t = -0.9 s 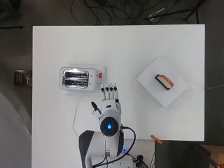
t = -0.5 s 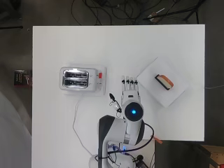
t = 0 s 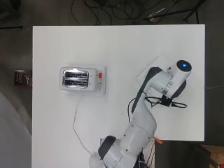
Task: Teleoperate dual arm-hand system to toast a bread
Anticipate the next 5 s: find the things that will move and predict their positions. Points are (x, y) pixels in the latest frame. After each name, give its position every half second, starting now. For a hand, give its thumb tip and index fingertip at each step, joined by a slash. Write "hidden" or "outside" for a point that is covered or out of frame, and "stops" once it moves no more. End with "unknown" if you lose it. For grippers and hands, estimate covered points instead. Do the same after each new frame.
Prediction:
slice of bread with orange crust: hidden hidden hidden (109, 63) (70, 65) (76, 68) (74, 73) (76, 75) stops
white five-fingered robot hand: (165, 83)/(168, 76) (156, 77)/(159, 70) (147, 71)/(150, 64) (113, 68)/(114, 60) (74, 69)/(74, 61) (79, 71)/(81, 65) (79, 75)/(80, 65) (82, 72)/(84, 56) (98, 63)/(108, 50) (99, 74)/(106, 60) (100, 73)/(108, 62)

